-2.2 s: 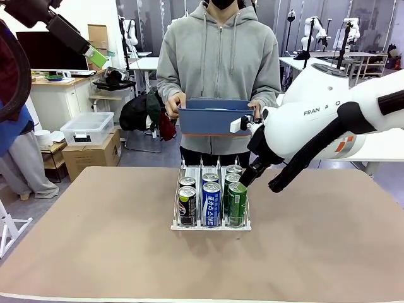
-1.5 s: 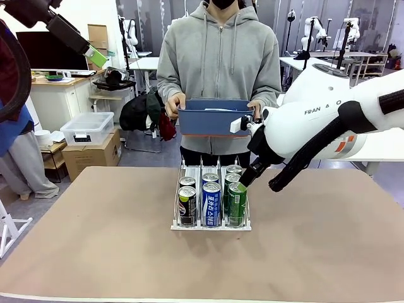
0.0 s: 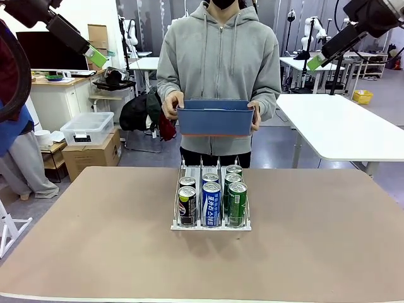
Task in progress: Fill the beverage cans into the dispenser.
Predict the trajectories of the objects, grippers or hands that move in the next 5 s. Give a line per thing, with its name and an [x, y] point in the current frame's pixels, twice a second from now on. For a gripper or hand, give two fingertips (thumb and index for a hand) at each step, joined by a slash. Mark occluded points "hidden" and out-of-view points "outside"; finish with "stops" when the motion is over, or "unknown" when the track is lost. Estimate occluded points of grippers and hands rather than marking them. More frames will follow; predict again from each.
blue and white beverage can: hidden hidden hidden hidden [137, 57] [128, 69] [128, 81] [133, 86] [136, 88] stops
blue plastic bin: [215, 117] [215, 115] [214, 113] [212, 110] [209, 108] [205, 106] [206, 106] [210, 109] [213, 111] [215, 112] [215, 113]
left gripper: [103, 64]/[100, 61] [103, 63]/[100, 60] [103, 63]/[100, 60] [103, 63]/[100, 60] [103, 63]/[100, 60] [103, 63]/[100, 60] [103, 63]/[100, 60] [103, 61]/[103, 59] [103, 59]/[108, 56] [109, 61]/[116, 58] [122, 70]/[126, 67]
hand on the left: [182, 107]/[175, 114] [195, 103]/[189, 109] [209, 99]/[202, 104] [190, 90]/[192, 94] [151, 78]/[166, 80] [127, 85]/[146, 78] [126, 96]/[146, 83] [131, 100]/[152, 86] [134, 102]/[155, 88] stops
hand on the right: [248, 105]/[254, 124] [248, 101]/[253, 120] [248, 98]/[252, 117] [245, 96]/[250, 115] [242, 95]/[247, 115] [238, 92]/[243, 113] [239, 94]/[244, 115] [243, 97]/[248, 117] [247, 99]/[252, 119] [250, 100]/[254, 121] [250, 99]/[255, 121]

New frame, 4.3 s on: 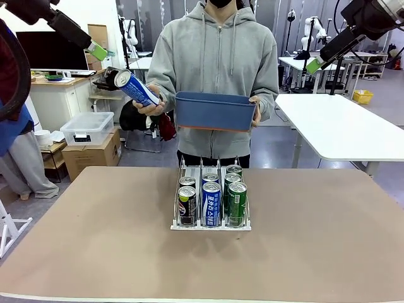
left gripper: [104, 57]/[112, 55] [117, 66]/[122, 63] [126, 76]/[130, 73] [131, 86]/[134, 80] [134, 89]/[137, 83] [136, 89]/[139, 83] [134, 89]/[137, 83] [133, 88]/[135, 83] stops
hand on the left: [135, 104]/[157, 90] [134, 103]/[156, 90] [133, 103]/[155, 90] [131, 102]/[154, 90] [131, 102]/[154, 89] [131, 102]/[155, 89] [131, 103]/[154, 89] [130, 103]/[153, 89] [130, 103]/[152, 89] [129, 103]/[152, 89] [154, 98]/[164, 111]

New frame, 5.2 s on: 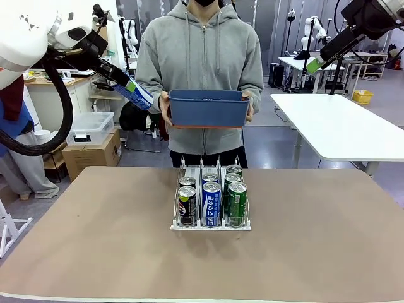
blue and white beverage can: [133, 92] [133, 92] [133, 93] [128, 120] [136, 143] [141, 144] [157, 150] [187, 166] [202, 183] [204, 187] [206, 190]
blue plastic bin: [209, 109] [211, 108] [220, 110] [221, 111] stops
left gripper: [133, 89]/[134, 85] [133, 90]/[134, 86] [133, 91]/[134, 87] [134, 117]/[125, 117] [142, 138]/[130, 139] [147, 137]/[134, 140] [165, 145]/[150, 147] [195, 164]/[180, 163] [209, 183]/[195, 179] [211, 188]/[196, 182] [214, 194]/[198, 186]
hand on the left: [166, 96]/[170, 122] [170, 93]/[172, 120] [182, 94]/[181, 121] [184, 96]/[183, 123] stops
hand on the right: [242, 95]/[247, 117] [245, 94]/[250, 116] [254, 95]/[259, 117] [256, 98]/[260, 118] stops

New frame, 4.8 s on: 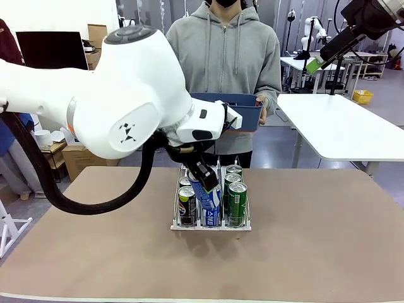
blue and white beverage can: [205, 188] [207, 194] [205, 198] [207, 203] [211, 203] [212, 202] [211, 197] [212, 198] [210, 202] stops
blue and white beverage can: [211, 205] [211, 205] [213, 203] [215, 202] [215, 199] [215, 197] [215, 193] stops
left gripper: [212, 191]/[197, 184] [216, 199]/[200, 191] [214, 203]/[199, 194] [216, 206]/[200, 199] [223, 206]/[205, 199] [223, 204]/[205, 198] [222, 200]/[204, 193] [223, 201]/[205, 194] [219, 204]/[202, 197] [221, 205]/[199, 194] [226, 199]/[199, 186]

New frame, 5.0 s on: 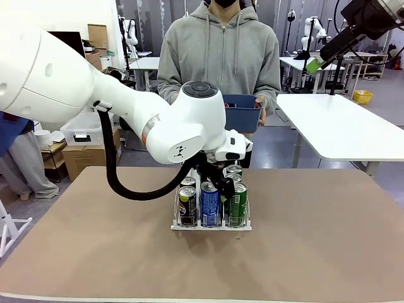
black Pepsi can: [220, 111] [220, 110] [220, 110] [220, 111] [220, 111] [220, 111] hidden [211, 104] [205, 73] [190, 47] [173, 51]
left gripper: [226, 199]/[199, 186] [226, 196]/[199, 182] [226, 198]/[199, 185] [202, 173]/[182, 163] [179, 147]/[164, 141] [158, 124]/[149, 120] [151, 109]/[144, 106] [149, 100]/[143, 96] [147, 89]/[142, 85] [145, 79]/[141, 76] [145, 78]/[140, 74]
hand on the left: [186, 97]/[185, 123] [186, 97]/[185, 123] [186, 97]/[185, 123] [186, 98]/[185, 124] [187, 98]/[185, 124] [191, 99]/[189, 121] [211, 99]/[206, 106] [214, 96]/[210, 102] [205, 68]/[209, 74] [189, 47]/[198, 51] [170, 57]/[183, 62]

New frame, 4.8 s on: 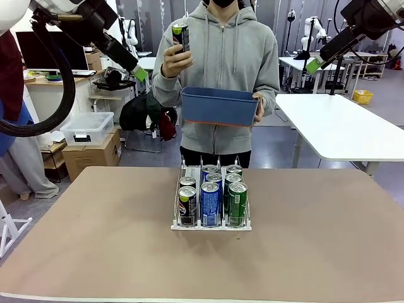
black Pepsi can: [181, 44] [160, 62] [152, 74] [145, 84] [148, 85] [155, 85] [156, 84] [154, 82] [151, 80] stops
blue plastic bin: [219, 107] [218, 105] [212, 105] [208, 105] [213, 106] [219, 108] stops
left gripper: [145, 78]/[140, 74] [145, 78]/[140, 74] [145, 78]/[140, 74] [145, 78]/[140, 74] [145, 78]/[140, 74] [143, 80]/[140, 75] [143, 85]/[144, 76] [144, 88]/[147, 78] [147, 89]/[150, 78] [151, 86]/[153, 76] [154, 82]/[153, 74]
hand on the left: [181, 47]/[191, 54] [153, 73]/[171, 74] [143, 83]/[165, 78] [134, 91]/[160, 81] [136, 92]/[162, 83] [143, 93]/[170, 83] [144, 93]/[171, 83] [144, 93]/[169, 83] [143, 92]/[167, 82] [139, 90]/[165, 80] [137, 88]/[163, 79]
hand on the right: [253, 95]/[256, 117] [252, 93]/[256, 115] [244, 93]/[249, 114] [239, 93]/[244, 114] [245, 93]/[251, 116] [252, 97]/[257, 118] [255, 98]/[259, 120] stops

